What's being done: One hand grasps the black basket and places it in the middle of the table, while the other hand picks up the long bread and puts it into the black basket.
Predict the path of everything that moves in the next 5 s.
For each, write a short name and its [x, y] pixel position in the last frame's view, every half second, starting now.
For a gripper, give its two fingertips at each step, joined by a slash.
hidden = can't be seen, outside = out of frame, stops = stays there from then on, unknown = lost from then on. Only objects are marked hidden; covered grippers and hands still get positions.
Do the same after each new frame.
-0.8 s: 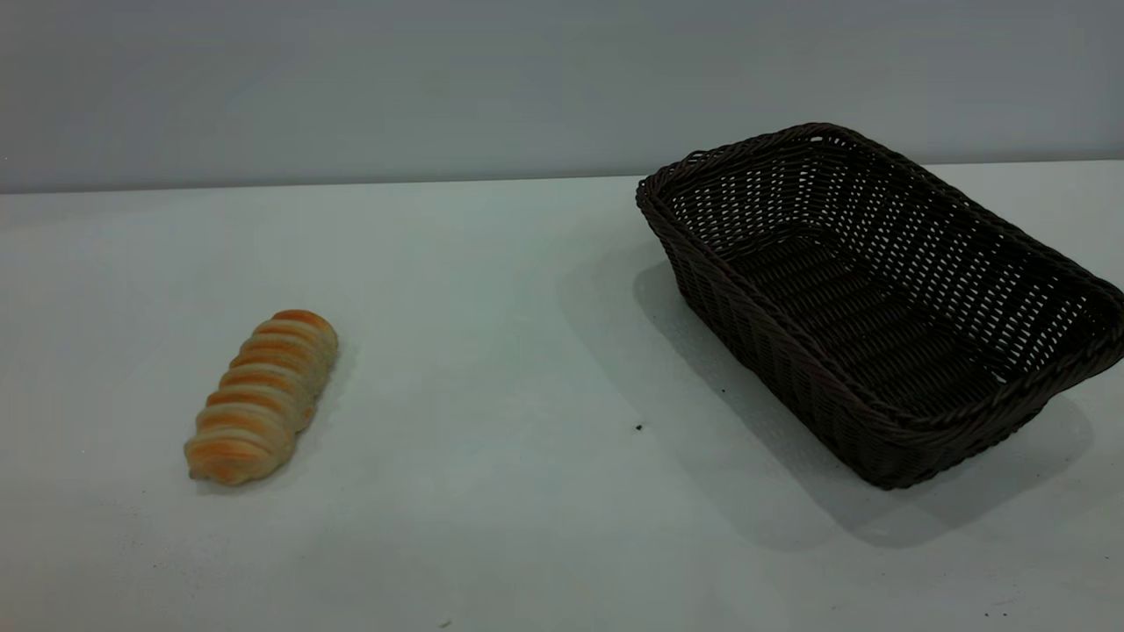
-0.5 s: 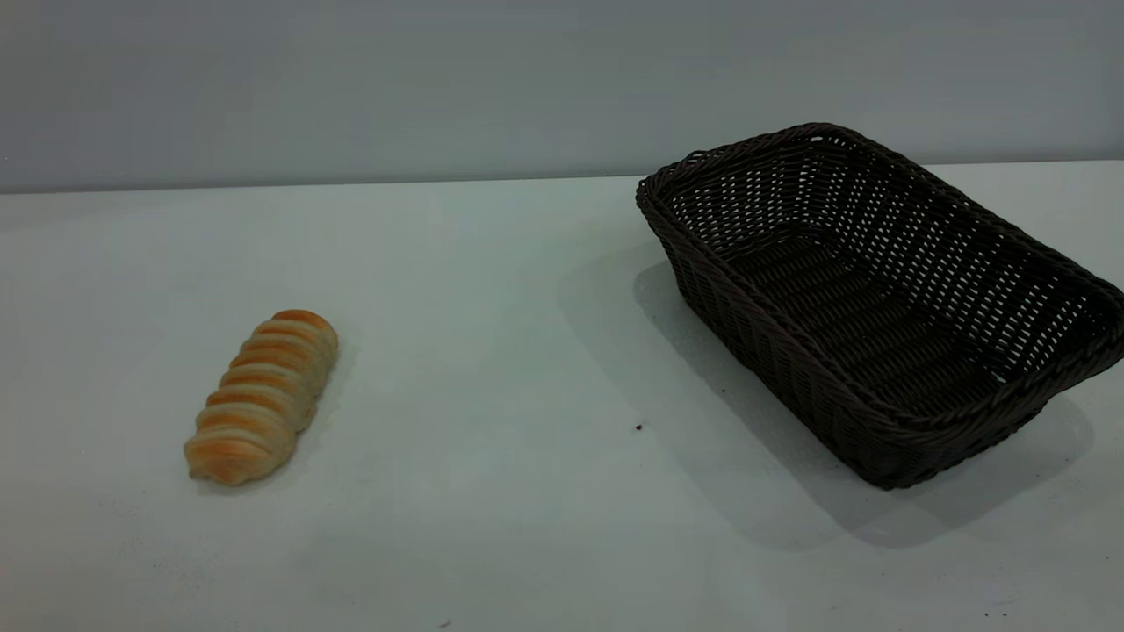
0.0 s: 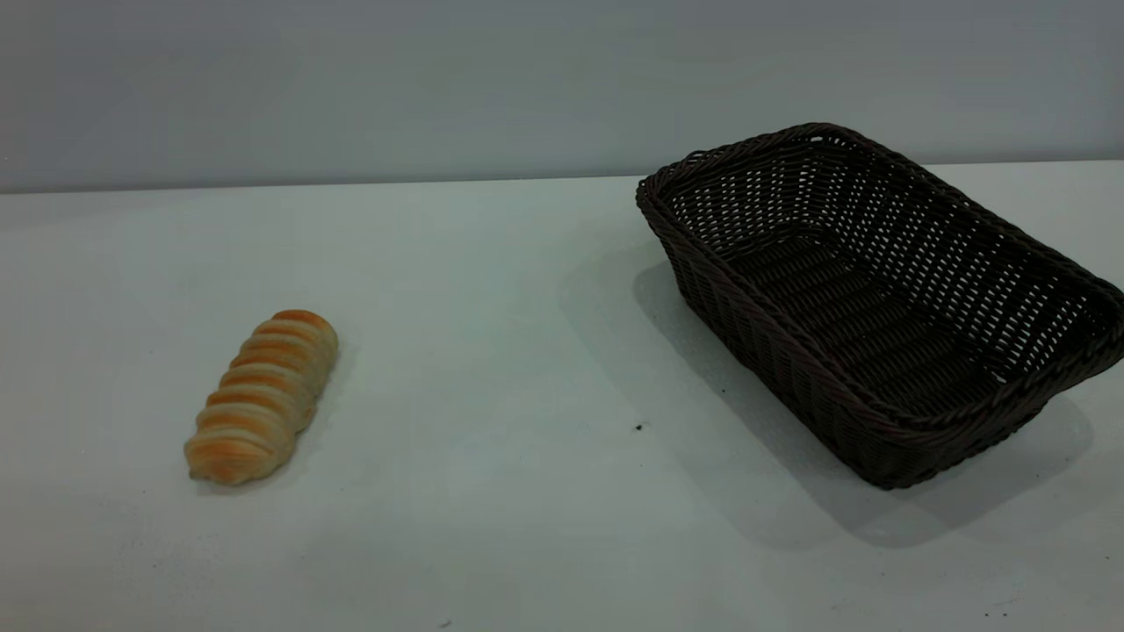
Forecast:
black wicker basket: [883, 304] [883, 304] [883, 304] [883, 304] [883, 304] [883, 304] [872, 298] [767, 297] [647, 325] [621, 341] [622, 341]
robot's left gripper: outside outside outside outside outside outside outside outside outside outside [35, 307]/[127, 305]
robot's right gripper: outside outside outside outside [1045, 343]/outside [974, 386]/[1057, 449] [1007, 421]/[1019, 434] [937, 292]/[949, 298] [804, 318]/[814, 320] [790, 306]/[816, 310] [896, 122]/[952, 137]

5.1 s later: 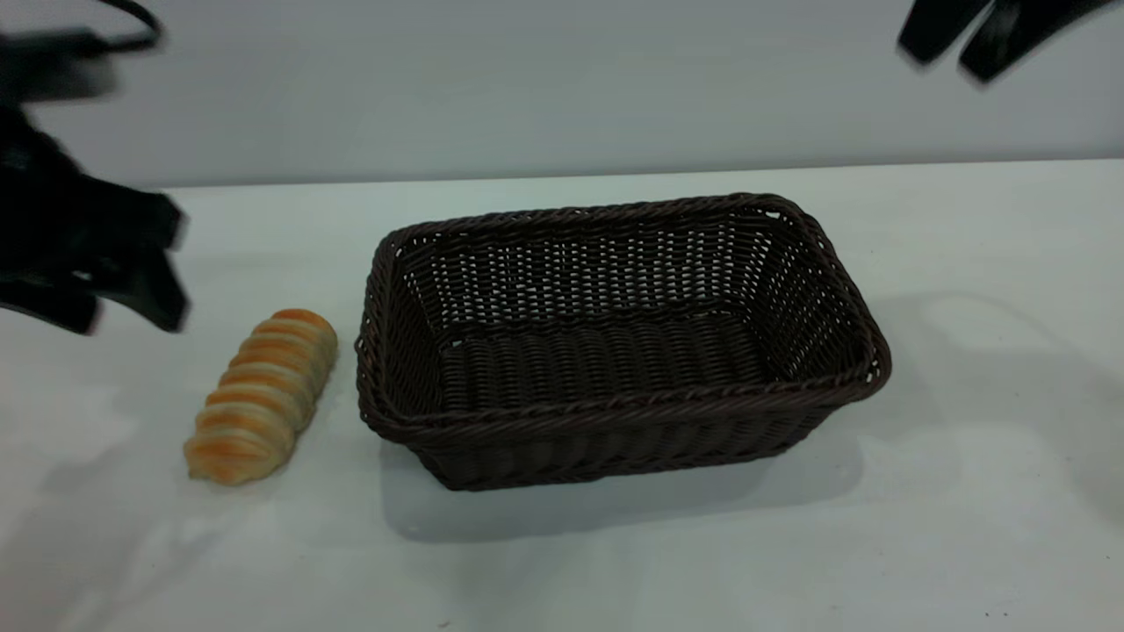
long ridged bread: [262, 397] [259, 396] [193, 365] [389, 174] [501, 279] [608, 379] stops
robot's left gripper: [98, 319]/[183, 318] [239, 392]/[300, 396] [186, 351]/[196, 352] [388, 171]/[395, 175] [604, 351]/[609, 357] [582, 276]/[636, 330] outside/[403, 31] outside outside outside outside
robot's right gripper: [917, 40]/[973, 59] outside outside outside outside outside outside outside outside outside outside

